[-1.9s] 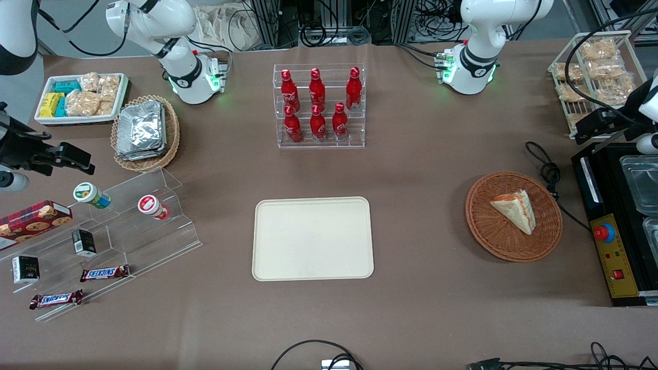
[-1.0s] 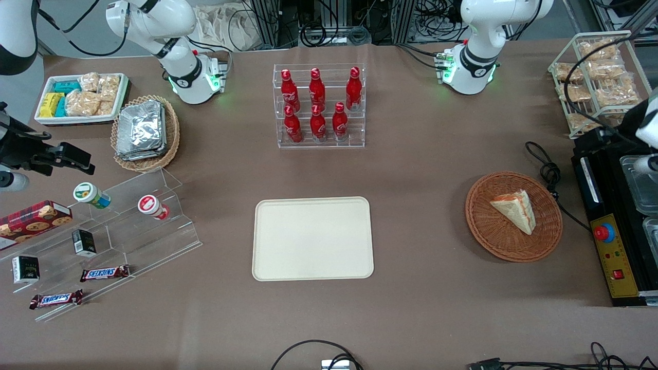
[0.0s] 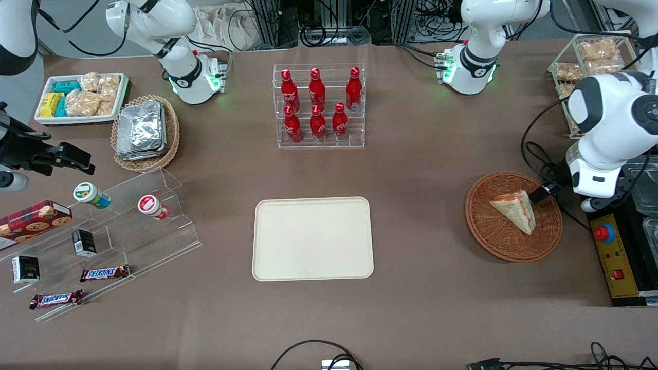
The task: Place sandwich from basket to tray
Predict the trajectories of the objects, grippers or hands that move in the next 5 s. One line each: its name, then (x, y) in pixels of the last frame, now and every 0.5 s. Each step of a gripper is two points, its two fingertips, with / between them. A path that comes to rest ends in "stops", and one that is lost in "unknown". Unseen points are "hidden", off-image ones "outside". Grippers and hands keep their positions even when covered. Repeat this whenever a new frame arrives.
triangular sandwich: (516, 211) (516, 211) (516, 211) (516, 211) (516, 212) (517, 212) (519, 213) (515, 216) (494, 220) (452, 224) (400, 230)
gripper: (533, 200)/(557, 184) (522, 209)/(543, 192) (513, 214)/(532, 197) (505, 214)/(523, 198) (506, 212)/(517, 203) (510, 207)/(517, 203) (517, 201)/(525, 201) (515, 203)/(523, 204) (503, 203)/(512, 204) (455, 206)/(466, 207) (395, 214)/(404, 214)

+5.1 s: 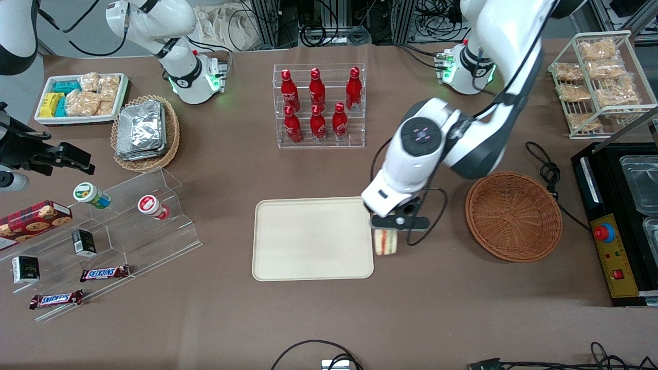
triangular sandwich: (386, 231) (353, 233) (348, 233) stops
gripper: (380, 216)/(390, 216) (347, 221)/(356, 221) (343, 222)/(351, 223) (342, 223)/(353, 224) (332, 226)/(359, 227) (337, 233)/(366, 230) (370, 241)/(402, 234) (409, 242)/(443, 229) (457, 232)/(496, 221) (491, 210)/(532, 204) (522, 192)/(566, 189)

